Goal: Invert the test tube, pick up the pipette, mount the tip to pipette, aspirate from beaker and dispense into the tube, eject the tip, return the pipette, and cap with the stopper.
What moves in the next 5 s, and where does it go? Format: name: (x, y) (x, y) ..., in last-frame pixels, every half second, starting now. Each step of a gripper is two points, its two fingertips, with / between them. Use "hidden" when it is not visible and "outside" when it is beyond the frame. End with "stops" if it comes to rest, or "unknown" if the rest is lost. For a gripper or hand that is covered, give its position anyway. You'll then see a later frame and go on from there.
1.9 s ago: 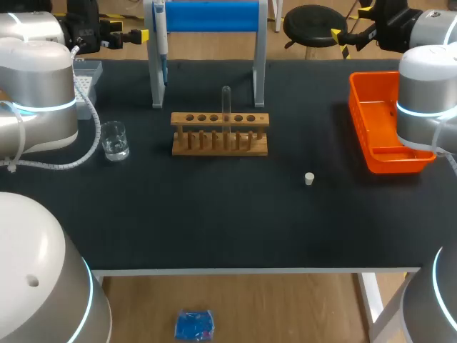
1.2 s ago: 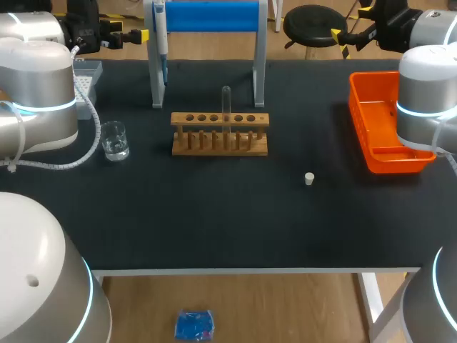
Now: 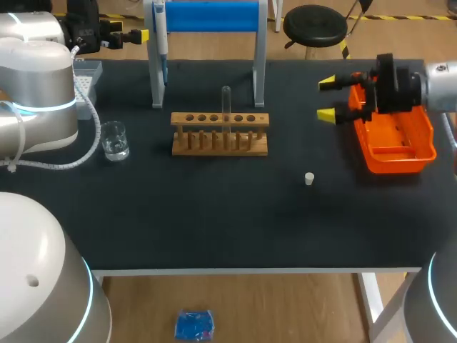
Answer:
robot's left gripper: (123, 25)/(146, 32) (123, 25)/(146, 32) (136, 26)/(158, 41) (161, 65)/(180, 87) (172, 89)/(191, 112) stops
robot's right gripper: (315, 113)/(316, 88) (311, 126)/(308, 97) (311, 126)/(308, 97) (311, 126)/(308, 97) (311, 126)/(308, 97) (310, 126)/(306, 97) (283, 117)/(278, 88) (252, 107)/(247, 82) (236, 109)/(231, 87) (224, 112)/(218, 89) (220, 111)/(215, 94)

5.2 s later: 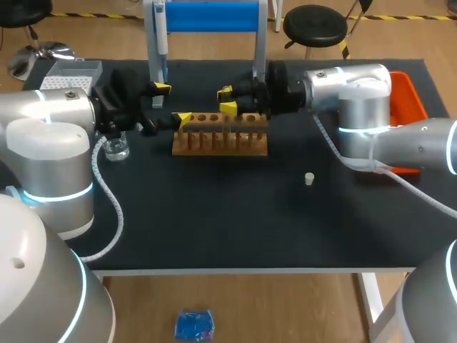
clear glass test tube: (226, 117) (227, 114) (227, 111) (228, 105) (229, 98) (233, 90) (240, 82) (240, 82) (237, 71) stops
robot's right gripper: (218, 107)/(215, 97) (216, 104)/(214, 99) (218, 97)/(216, 92) (218, 91)/(217, 86) (218, 84)/(216, 79) (221, 72)/(219, 66) (227, 63)/(225, 58) (227, 63)/(226, 58) (224, 41)/(223, 41) (220, 41)/(221, 45) (219, 42)/(221, 49)

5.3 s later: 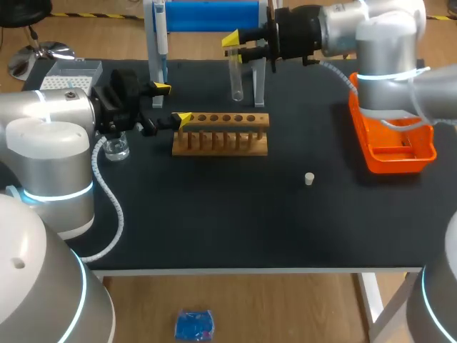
clear glass test tube: (235, 72) (250, 79) (253, 86) stops
robot's left gripper: (171, 90)/(189, 113) (171, 90)/(189, 113) (171, 90)/(189, 113) (171, 90)/(189, 113) (176, 79)/(190, 113) (168, 72)/(177, 112) (184, 66)/(189, 108) (205, 70)/(205, 109) (211, 68)/(209, 104) (245, 68)/(235, 99) (257, 75)/(250, 107)
robot's right gripper: (220, 45)/(221, 53) (235, 48)/(234, 56) (238, 57)/(237, 65) stops

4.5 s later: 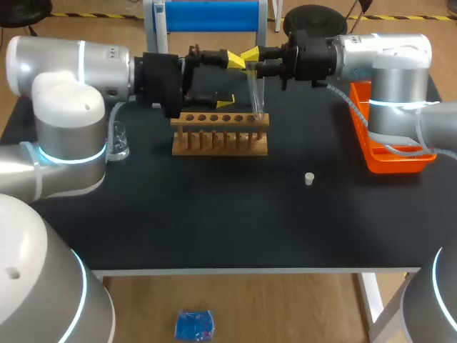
robot's left gripper: (245, 68)/(235, 99) (257, 75)/(250, 107) (269, 83)/(264, 116) (275, 86)/(270, 115) (274, 92)/(271, 107) (273, 97)/(272, 104) stops
robot's right gripper: (238, 58)/(238, 66) (238, 58)/(238, 66) (238, 58)/(238, 66) (238, 58)/(238, 66) (238, 58)/(238, 66) (238, 58)/(238, 65) (238, 54)/(238, 70) (239, 45)/(237, 78) (259, 47)/(255, 68) (279, 69)/(273, 71) (278, 78)/(273, 61)

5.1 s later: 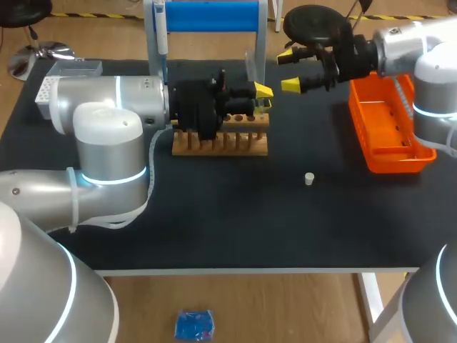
clear glass test tube: (254, 84) (254, 84) (254, 84) (254, 84) (252, 82) (246, 76) (244, 75) (243, 76) (241, 79) (240, 83) (241, 84)
robot's left gripper: (273, 96)/(271, 104) (273, 96)/(271, 104) (273, 96)/(272, 104) (273, 96)/(271, 104) (270, 94)/(268, 102) (264, 70)/(264, 80) (263, 68)/(264, 78) (262, 62)/(264, 71) (258, 55)/(261, 63) stops
robot's right gripper: (279, 83)/(274, 62) (288, 108)/(284, 77) (280, 117)/(278, 89) stops

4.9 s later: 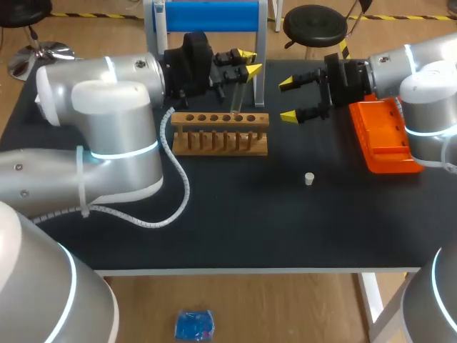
clear glass test tube: (241, 84) (243, 85) (235, 84) (231, 83) (228, 82) (227, 86) (226, 90) (226, 93) (226, 95) (226, 96) (225, 100)
robot's left gripper: (257, 58)/(261, 65) (258, 58)/(261, 64) (248, 55)/(251, 60) (240, 52)/(243, 57) (237, 51)/(240, 56) (235, 53)/(237, 58) (234, 59)/(237, 64) (234, 64)/(236, 69) (236, 67)/(238, 72) (237, 69)/(239, 75) (235, 75)/(238, 79)

